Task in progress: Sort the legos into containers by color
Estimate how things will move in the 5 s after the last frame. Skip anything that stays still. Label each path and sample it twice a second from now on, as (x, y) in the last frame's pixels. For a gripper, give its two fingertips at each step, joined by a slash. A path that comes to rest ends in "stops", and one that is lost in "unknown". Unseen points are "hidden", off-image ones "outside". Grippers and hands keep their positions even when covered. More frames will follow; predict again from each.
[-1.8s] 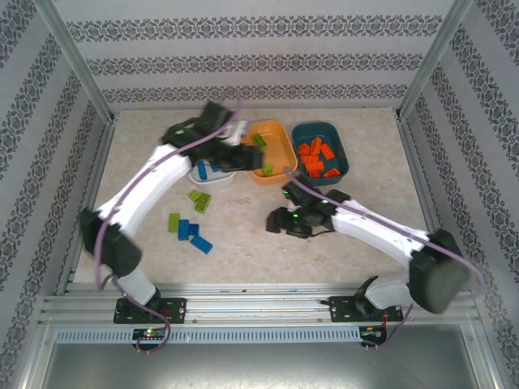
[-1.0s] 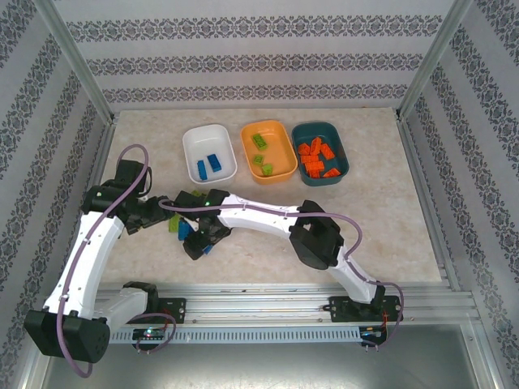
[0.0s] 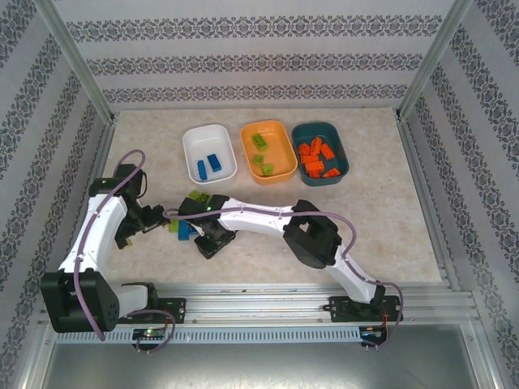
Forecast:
long blue lego brick: hidden (230, 187) (201, 171) hidden (217, 160) stops
long blue lego brick: (183, 229) (183, 229) (183, 229) (183, 229) (183, 229) (190, 225) (193, 223) (193, 223) (192, 224) (191, 224) (198, 194)
long blue lego brick: (214, 163) (214, 163) hidden (226, 169) (226, 169) (226, 169) (226, 169) hidden hidden hidden hidden
robot's left gripper: (133, 242)/(162, 227) (147, 234)/(174, 218) (165, 245)/(184, 229) (170, 243)/(184, 230) (172, 241)/(186, 232) (179, 235)/(194, 228) (179, 229)/(195, 224) (183, 218)/(200, 213) (188, 224)/(202, 221) (188, 226)/(196, 224) (189, 195)/(197, 193)
robot's right gripper: (210, 253)/(218, 246) (229, 202)/(239, 201) (203, 166)/(212, 169) (207, 165)/(220, 170) (213, 165)/(226, 170) (222, 172)/(235, 178) (219, 166)/(232, 172) (218, 171)/(232, 177) (221, 175)/(234, 180) (219, 183)/(232, 188) (236, 196)/(251, 200)

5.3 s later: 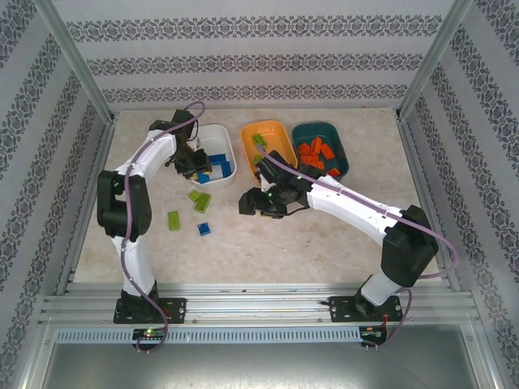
small blue lego brick: (204, 229) (204, 229) (204, 229) (205, 227) (208, 226) (210, 224) hidden (214, 162) stops
robot's left gripper: (199, 176)/(207, 174) (195, 167)/(209, 162) (137, 209)/(153, 197) (142, 223)/(158, 209) (143, 234)/(160, 220) (146, 234)/(164, 219) (155, 239)/(179, 223) (158, 234)/(180, 222) (164, 235)/(182, 228) (165, 234)/(179, 229) (169, 228)/(178, 225)
robot's right gripper: (243, 212)/(260, 214) (226, 224)/(245, 222) (194, 236)/(212, 229) (196, 238)/(213, 230) (203, 232)/(214, 227) (208, 221)/(215, 219) (207, 157)/(213, 160) (208, 155)/(219, 161) (228, 173)/(240, 178) (235, 191)/(248, 196) (228, 188)/(241, 192)

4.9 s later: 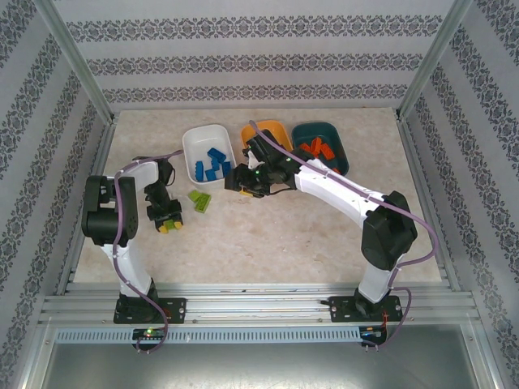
long green lego brick: (169, 221) (170, 200) (196, 172) (247, 155) (267, 159) (271, 160) stops
robot's left gripper: (168, 231)/(177, 229) (169, 212)/(177, 209) (193, 175)/(201, 172) (254, 153)/(263, 151) (256, 161)/(270, 157) (198, 181)/(217, 179) (139, 222)/(166, 205) (127, 234)/(156, 218) stops
robot's right gripper: (228, 188)/(241, 192) (236, 191)/(249, 195) (285, 181)/(301, 186) (314, 180)/(337, 194) (303, 183)/(326, 197) (252, 198)/(277, 203) (194, 210)/(218, 209) (196, 213)/(217, 212) (196, 212)/(215, 211) (202, 207)/(214, 207) (214, 211)/(221, 211)

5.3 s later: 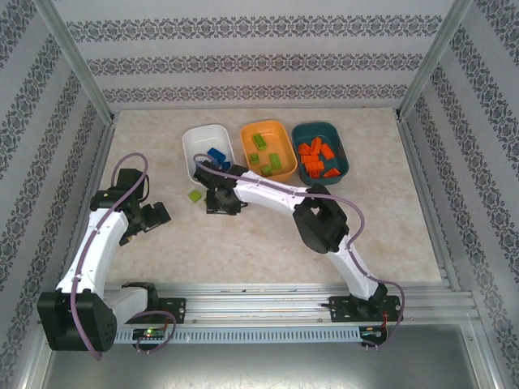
robot's left gripper: (132, 235)/(161, 221) (133, 235)/(162, 220) (133, 235)/(162, 221) (134, 235)/(163, 221) (134, 235)/(163, 221) (134, 235)/(163, 221) (132, 235)/(161, 221) (132, 235)/(161, 221) (132, 236)/(162, 222) (140, 235)/(169, 222) (158, 219)/(186, 208)
robot's right gripper: (215, 210)/(227, 210) (199, 194)/(216, 198) (207, 201)/(225, 204) (219, 205)/(235, 207) (210, 196)/(230, 197) (195, 198)/(214, 197) (194, 209)/(213, 205) (198, 202)/(216, 198) (200, 199)/(210, 196) (213, 210)/(217, 208) (254, 186)/(259, 186)

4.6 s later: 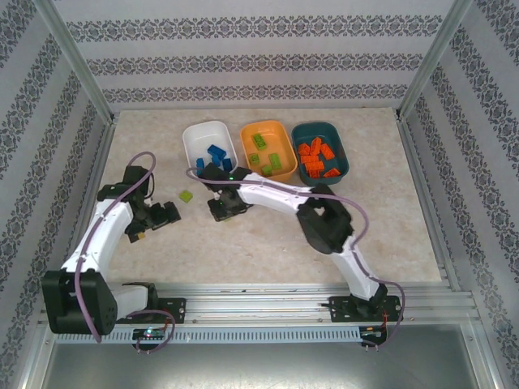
long green lego brick: hidden (268, 165) (260, 165) (255, 165) stops
small green lego brick: (186, 196) (186, 196) (186, 196) (186, 196) (185, 196) (197, 185) (218, 165) (239, 146) (250, 143) (261, 140) (272, 137)
small green lego brick: (254, 159) (254, 159) (252, 148) (251, 140) stops
small green lego brick: (266, 170) (266, 170) hidden hidden hidden hidden hidden (281, 169) stops
robot's left gripper: (146, 234)/(174, 221) (159, 216)/(187, 205) (166, 208)/(189, 203) (173, 200)/(194, 199) (180, 195)/(194, 197) (179, 201)/(188, 202) (186, 194)/(196, 192) (235, 148)/(242, 142) (265, 137)/(271, 131) (262, 144)/(276, 130) (228, 136)/(253, 129)
robot's right gripper: (221, 215)/(226, 213) (260, 176)/(266, 177) (260, 160)/(271, 163) (272, 175)/(283, 178) (277, 173)/(288, 177) (276, 174)/(287, 178) (280, 181)/(291, 185) (311, 189)/(323, 195) (330, 200)/(342, 208) (329, 198)/(342, 207) (342, 182)/(363, 187)

